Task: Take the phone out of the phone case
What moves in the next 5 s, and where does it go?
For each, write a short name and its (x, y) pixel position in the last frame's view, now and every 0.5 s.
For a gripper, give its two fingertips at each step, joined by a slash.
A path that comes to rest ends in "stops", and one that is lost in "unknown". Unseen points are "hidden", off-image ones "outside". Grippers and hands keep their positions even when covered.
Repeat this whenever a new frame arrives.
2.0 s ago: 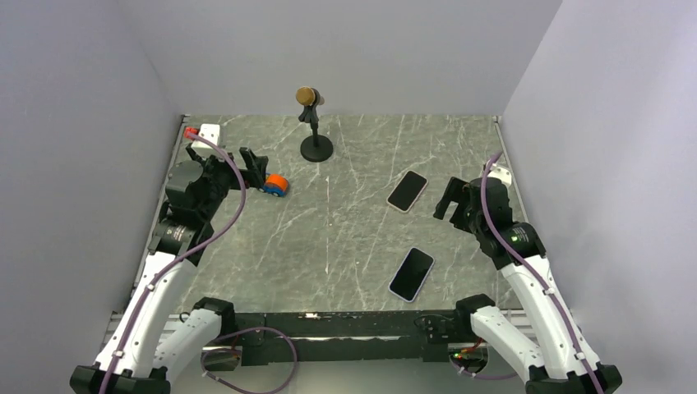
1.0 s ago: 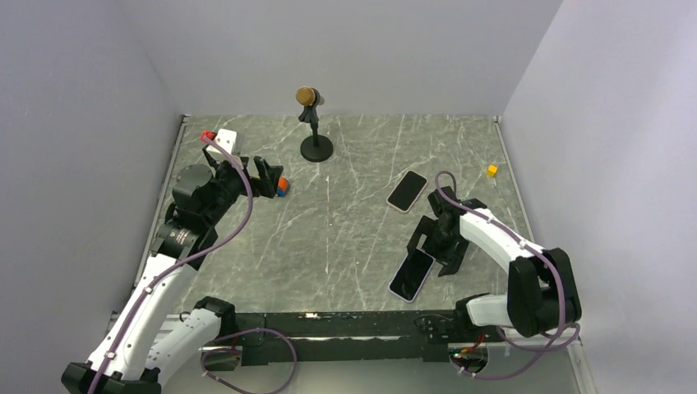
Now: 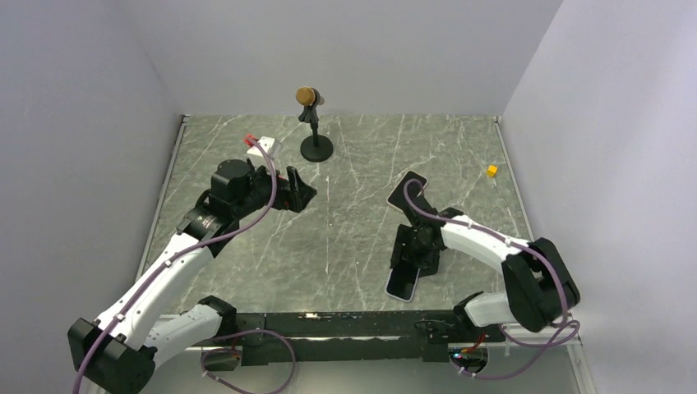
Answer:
black phone: (405, 273) (382, 257) (363, 240) (345, 224) (340, 227) (336, 233) (339, 251) (338, 232) (325, 213) (318, 218) (316, 214)
lavender phone case: (405, 273) (382, 257) (363, 240) (345, 224) (340, 226) (336, 232) (339, 250) (338, 232) (325, 213) (318, 218) (316, 214)
robot's left gripper: (289, 183)/(315, 191) (322, 231)/(343, 236) (319, 229)/(340, 237) (326, 226)/(338, 229) (334, 221)/(337, 222) (317, 225)/(319, 227) (330, 249)/(330, 251) (301, 209)/(317, 222) (300, 202)/(311, 203) (312, 198)/(315, 198) (321, 202)/(321, 202)
robot's right gripper: (393, 266)/(417, 274) (355, 241)/(375, 249) (342, 219)/(351, 239) (339, 210)/(344, 233) (339, 204)/(345, 228) (353, 226)/(374, 222) (343, 261)/(352, 249) (334, 244)/(335, 243) (319, 220)/(319, 221) (310, 226)/(310, 226) (311, 217)/(322, 212)

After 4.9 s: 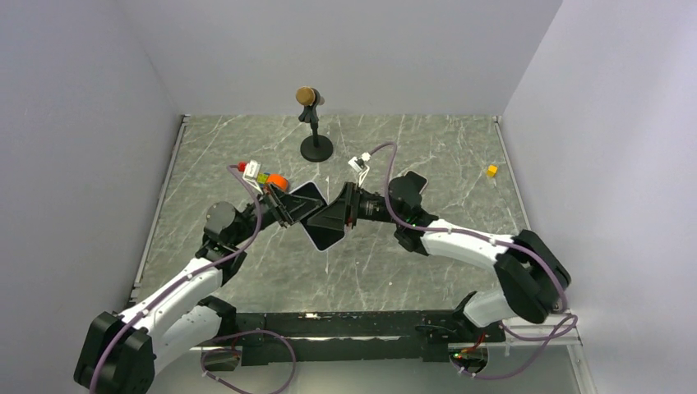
black phone: (317, 216) (312, 207) (310, 208) (307, 211) (297, 208) (290, 206) (290, 207) (291, 204) (287, 195) (285, 185) (283, 182)
lavender phone case: (317, 216) (312, 207) (310, 208) (307, 211) (297, 208) (290, 206) (290, 207) (291, 204) (287, 195) (285, 185) (283, 182)
robot's left gripper: (321, 200)/(321, 200) (318, 193)/(318, 193) (318, 194)/(318, 194) (317, 197)/(316, 198) (308, 196)/(307, 196) (307, 190)/(306, 190) (309, 194)/(307, 194) (303, 189)/(302, 189) (292, 173)/(291, 172) (287, 163)/(285, 162) (287, 159)/(285, 159)
robot's right gripper: (308, 220)/(314, 216) (338, 226)/(350, 218) (328, 240)/(331, 234) (322, 245)/(322, 244) (312, 247)/(311, 245) (305, 244)/(305, 242) (305, 242)/(306, 239) (312, 241)/(328, 218) (311, 223)/(326, 216) (301, 216)/(310, 210) (285, 226)/(295, 212)

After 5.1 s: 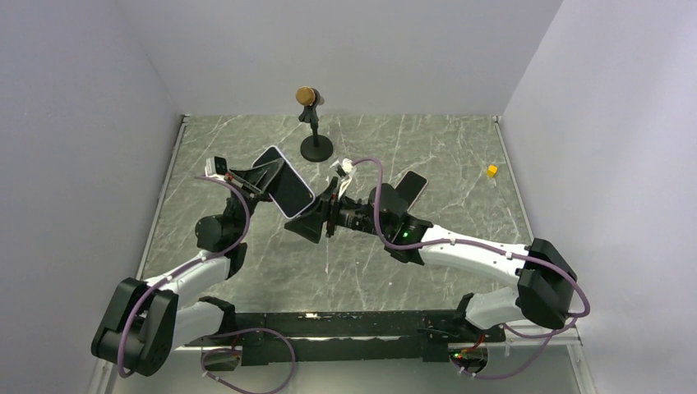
black phone: (283, 182) (281, 181) (283, 182) (282, 181) (280, 178) (277, 173) (271, 174) (272, 172) (279, 173) (292, 192) (292, 188)
lavender phone case: (283, 182) (281, 181) (283, 182) (282, 181) (280, 178) (277, 173) (271, 174) (272, 172) (279, 173) (292, 192) (292, 188)
robot's left gripper: (286, 159)/(284, 158) (283, 158)/(281, 157) (285, 159)/(282, 159) (285, 158)/(283, 158) (281, 154)/(279, 154) (278, 151)/(276, 151) (273, 152)/(271, 152) (279, 150)/(275, 149) (288, 154)/(285, 152) (308, 178)/(306, 178) (307, 176)/(307, 177)
robot's right gripper: (285, 224)/(295, 210) (283, 222)/(295, 205) (283, 224)/(294, 205) (289, 211)/(300, 198) (286, 214)/(296, 200) (284, 208)/(291, 197) (280, 208)/(281, 205) (277, 207)/(279, 201) (288, 208)/(290, 201) (326, 234)/(343, 215) (320, 225)/(323, 217)

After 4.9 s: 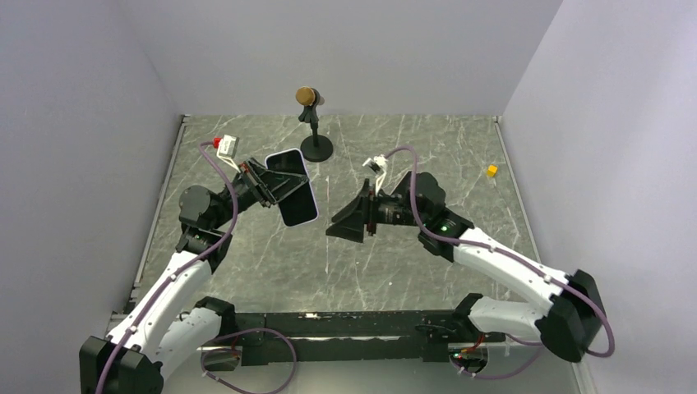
robot's right gripper: (327, 229)/(332, 218) (315, 225)/(315, 219) (310, 223)/(310, 221) (307, 222)/(307, 218) (308, 225)/(307, 217) (324, 226)/(329, 222) (316, 214)/(317, 212) (312, 212)/(313, 211) (310, 213)/(313, 211) stops

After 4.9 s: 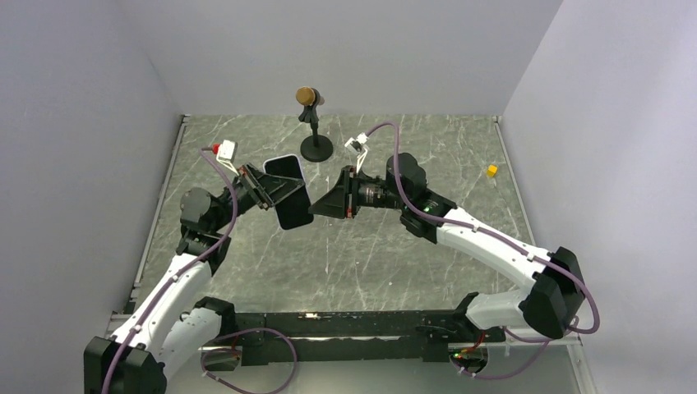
black phone: (289, 192) (285, 188) (291, 193) (303, 185) (315, 178) (326, 170) (327, 173) stops
lavender phone case: (289, 192) (285, 188) (291, 193) (303, 185) (315, 178) (326, 170) (327, 173) (328, 176) (326, 176) (325, 176) (317, 178)
robot's left gripper: (304, 181)/(305, 181) (301, 177)/(301, 177) (306, 181)/(305, 181) (307, 185)/(307, 185) (289, 196)/(303, 202) (303, 210)/(318, 222) (309, 203)/(325, 212) (310, 201)/(318, 204) (314, 201)/(318, 203) (314, 199)/(320, 201) (313, 192)/(313, 192)
robot's right gripper: (308, 210)/(310, 208) (304, 207)/(306, 205) (300, 224)/(300, 222) (302, 223)/(302, 222) (312, 222)/(312, 222) (329, 195)/(329, 195) (329, 198)/(329, 199) (330, 199)/(330, 200) (331, 197)/(331, 197) (329, 197)/(328, 198) (325, 201)/(325, 202)

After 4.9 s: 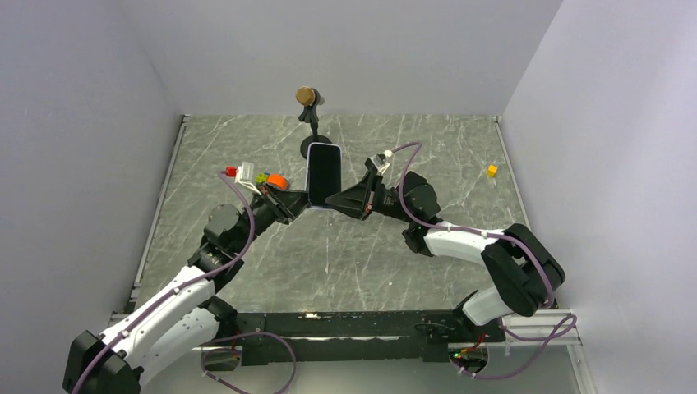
black phone: (323, 175) (327, 181) (351, 170) (369, 159) (368, 150) (367, 141) stops
lavender phone case: (323, 175) (272, 195) (285, 226) (295, 248) stops
robot's left gripper: (313, 191)/(314, 191) (264, 207)/(265, 207) (283, 249)/(284, 248) (264, 255)/(289, 244) (268, 230)/(292, 223) (259, 207)/(283, 204) (265, 205)/(290, 203) (278, 212)/(304, 213) stops
robot's right gripper: (325, 201)/(325, 201) (330, 207)/(330, 208) (354, 199)/(354, 199) (371, 174)/(372, 175) (371, 158)/(372, 159) (366, 143)/(377, 152) (396, 168)/(423, 177) (399, 187)/(424, 201) (396, 186)/(420, 199) (394, 185)/(420, 198) (398, 187)/(417, 194)

